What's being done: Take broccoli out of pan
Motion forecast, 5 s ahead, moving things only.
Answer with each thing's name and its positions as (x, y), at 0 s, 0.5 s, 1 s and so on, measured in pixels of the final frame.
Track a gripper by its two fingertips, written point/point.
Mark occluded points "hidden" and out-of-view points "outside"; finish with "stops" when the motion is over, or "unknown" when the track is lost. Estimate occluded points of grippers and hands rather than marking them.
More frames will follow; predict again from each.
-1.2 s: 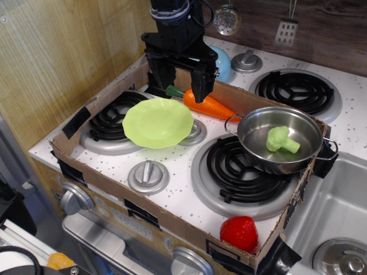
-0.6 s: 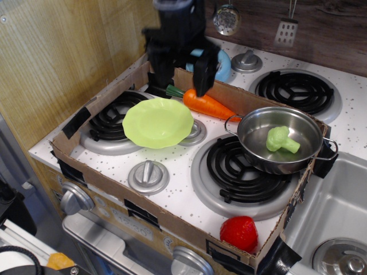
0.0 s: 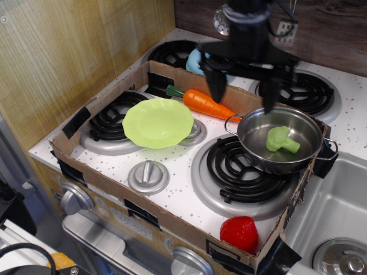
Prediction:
green toy broccoli: (281, 140) (281, 140) (281, 140) (281, 140) (286, 135) (284, 124) (263, 105) (215, 115) (187, 150) (189, 176) (182, 188)
black robot gripper: (217, 103)/(268, 113) (258, 115)/(308, 127) (258, 128)/(306, 140) (255, 139)/(301, 151) (266, 134)/(302, 145) (268, 122)/(296, 131) (246, 102)/(274, 112) (197, 114)/(227, 123) (169, 152)/(199, 157) (171, 181)/(201, 183) (167, 178)/(207, 182)

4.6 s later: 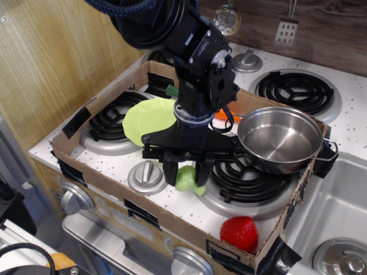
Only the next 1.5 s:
green toy broccoli: (189, 180) (180, 190) (175, 196) (175, 196)
black robot gripper: (171, 186)/(201, 187) (166, 176)/(208, 180) (168, 158)/(218, 165) (177, 132)/(228, 142)

